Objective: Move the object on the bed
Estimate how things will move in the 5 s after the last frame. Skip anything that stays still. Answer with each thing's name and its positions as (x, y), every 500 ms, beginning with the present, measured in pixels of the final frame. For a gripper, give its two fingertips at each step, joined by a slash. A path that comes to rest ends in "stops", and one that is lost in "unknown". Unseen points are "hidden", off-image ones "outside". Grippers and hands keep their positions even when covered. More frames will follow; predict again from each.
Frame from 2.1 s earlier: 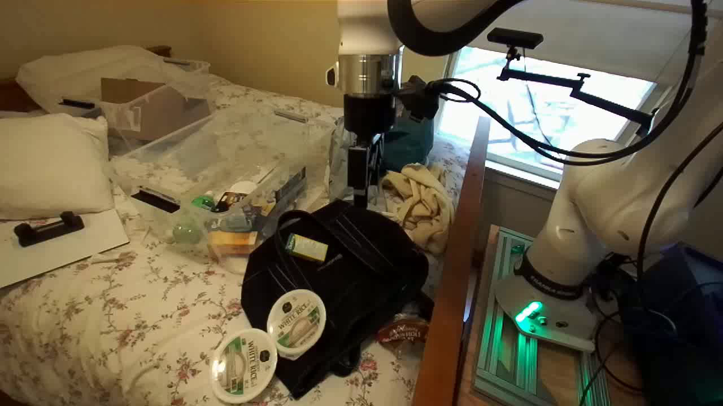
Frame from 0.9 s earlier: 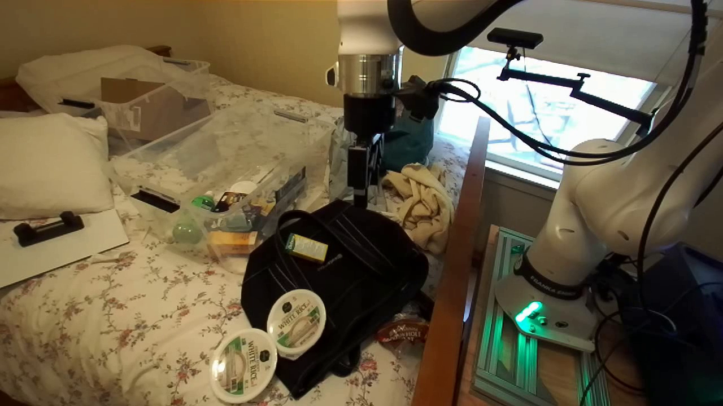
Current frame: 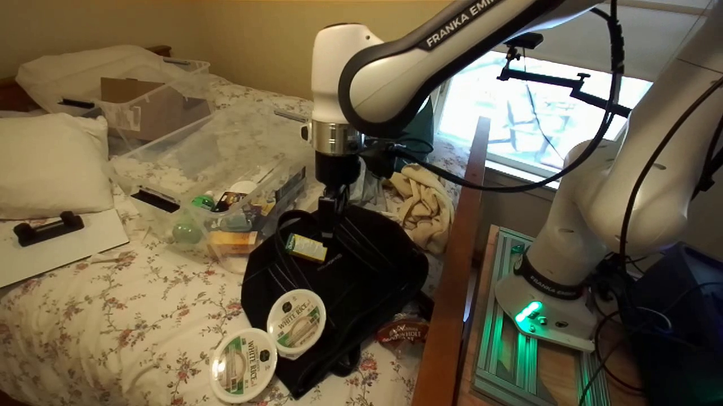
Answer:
small yellow and green box: (306, 248) (306, 248) (306, 248) (306, 248) (306, 248) (306, 248) (306, 248) (305, 253) (303, 268) stops
gripper: (340, 222)/(330, 244) (330, 255)/(324, 280) (329, 290)/(324, 315) (328, 291)/(323, 315) (335, 292)/(327, 313) (327, 299)/(318, 317) (318, 306)/(308, 322) (313, 311)/(304, 327) (307, 320)/(301, 328) (304, 325)/(300, 329) (302, 325)/(298, 328)

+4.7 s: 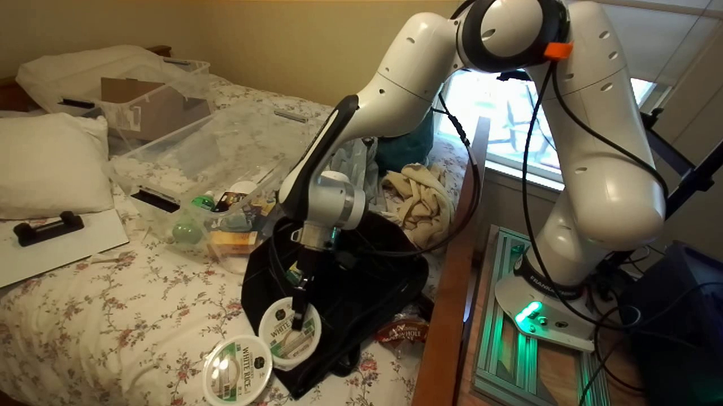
white rice bowl: (289, 334) (288, 330) (287, 324) (286, 316) (283, 309) (275, 302) (263, 280) (260, 271) (255, 252) (246, 218) (237, 180)
gripper: (303, 325)/(299, 329) (303, 325)/(298, 327) (303, 321)/(298, 322) (301, 315)/(295, 315) (298, 309)/(293, 309) (289, 304)/(285, 305) (276, 284)/(273, 283) (273, 274)/(270, 273) (270, 262)/(266, 259) (260, 229)/(255, 222) (248, 195)/(243, 185)

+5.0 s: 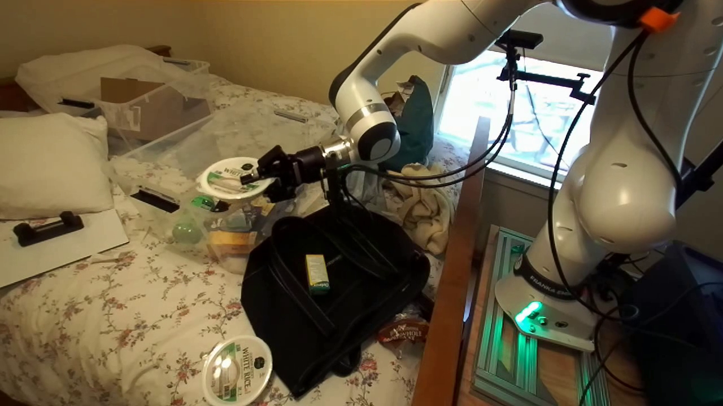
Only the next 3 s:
white rice bowl: (237, 180) (235, 165) (236, 189) (238, 241) stops
gripper: (248, 195)/(243, 185) (246, 176)/(241, 166) (252, 170)/(241, 149) (257, 165)/(241, 133) (263, 169)/(243, 141) (281, 188)/(255, 172) (294, 202)/(269, 196)

